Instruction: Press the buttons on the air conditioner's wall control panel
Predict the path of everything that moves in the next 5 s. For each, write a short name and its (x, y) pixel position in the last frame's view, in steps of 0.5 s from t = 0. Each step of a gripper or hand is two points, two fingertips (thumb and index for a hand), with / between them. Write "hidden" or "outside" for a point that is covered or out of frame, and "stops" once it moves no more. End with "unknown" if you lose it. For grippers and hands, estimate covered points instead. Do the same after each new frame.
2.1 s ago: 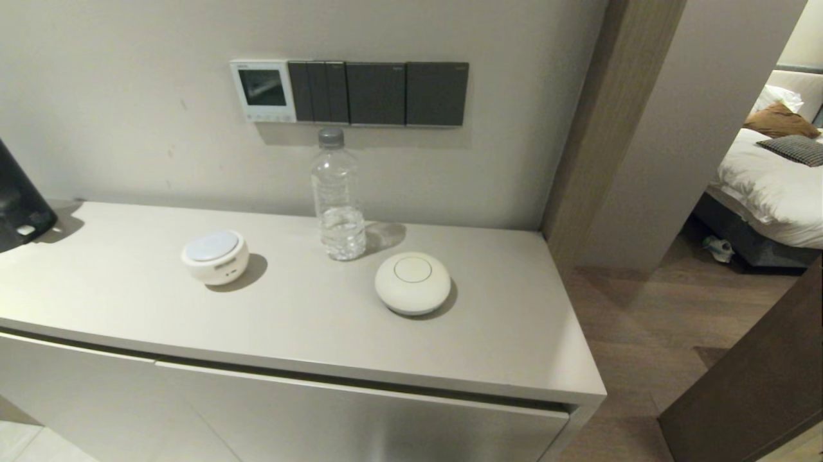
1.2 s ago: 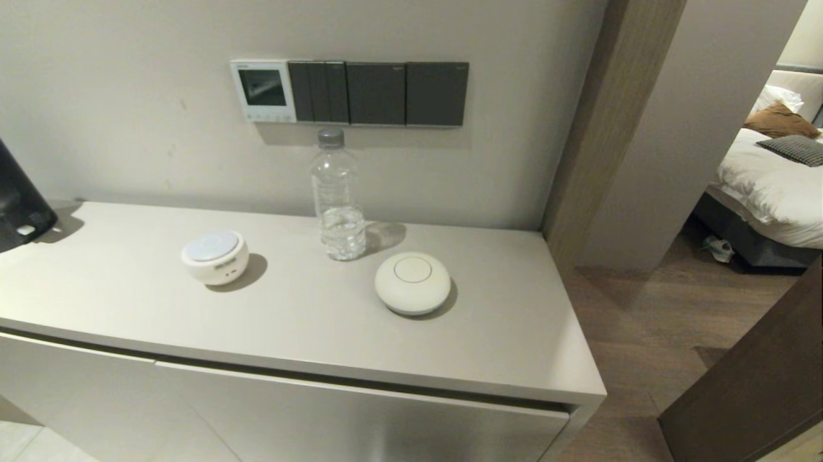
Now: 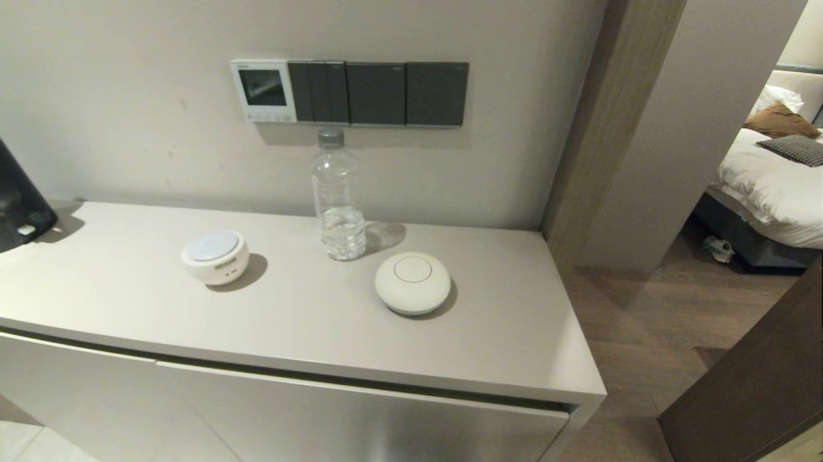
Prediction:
robot's left gripper: outside outside outside (84, 118)/(86, 118) (205, 128)/(206, 128) (253, 131)/(254, 130) (270, 125)/(271, 125) (281, 133)/(282, 133) (287, 132)/(288, 132) (288, 127)/(289, 126) (279, 122)/(280, 122)

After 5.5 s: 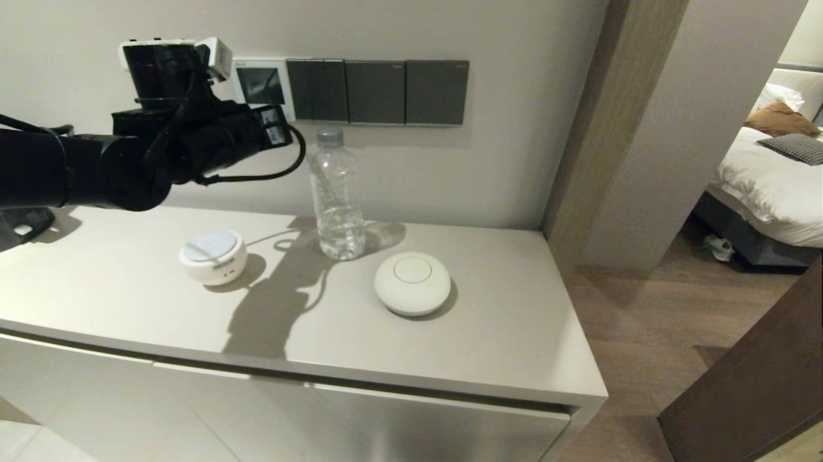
robot's left gripper: (281, 121)/(282, 121) (283, 121)/(284, 121) (285, 121)/(287, 121) (279, 119)/(280, 119) (266, 113)/(267, 113) (268, 118)/(269, 118) (272, 123)/(273, 123) (274, 123)/(275, 123) (276, 125)/(277, 125) (269, 123)/(270, 122) (269, 119)/(270, 119)

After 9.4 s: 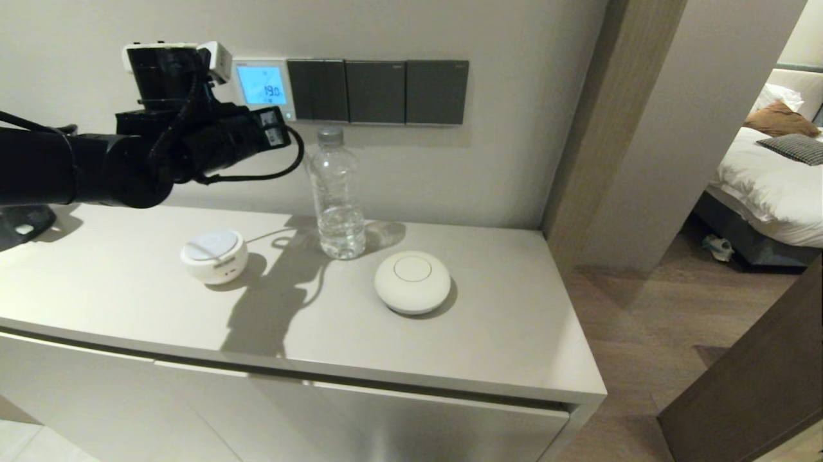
robot's left gripper: (279, 123)/(280, 123) (278, 124)/(279, 124) (277, 127)/(278, 126) (275, 122)/(276, 122) (276, 123)/(277, 122) (273, 123)/(274, 123) (264, 113)/(265, 113) (225, 98)/(226, 98) (90, 119)/(91, 118) outside outside

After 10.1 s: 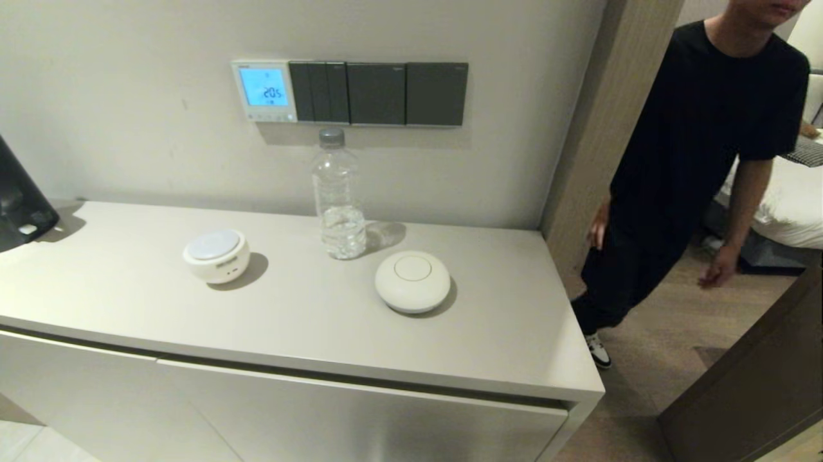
human hand on the left: (601, 248)/(592, 248) (644, 286)/(628, 293) (691, 293)/(676, 305) outside outside outside outside outside outside outside outside
robot's left gripper: outside outside outside outside (153, 146)/(154, 146) (242, 119)/(243, 119) (271, 109)/(272, 109) (287, 119)/(288, 119) (290, 121)/(291, 121) (279, 120)/(280, 120) (283, 124)/(284, 124)

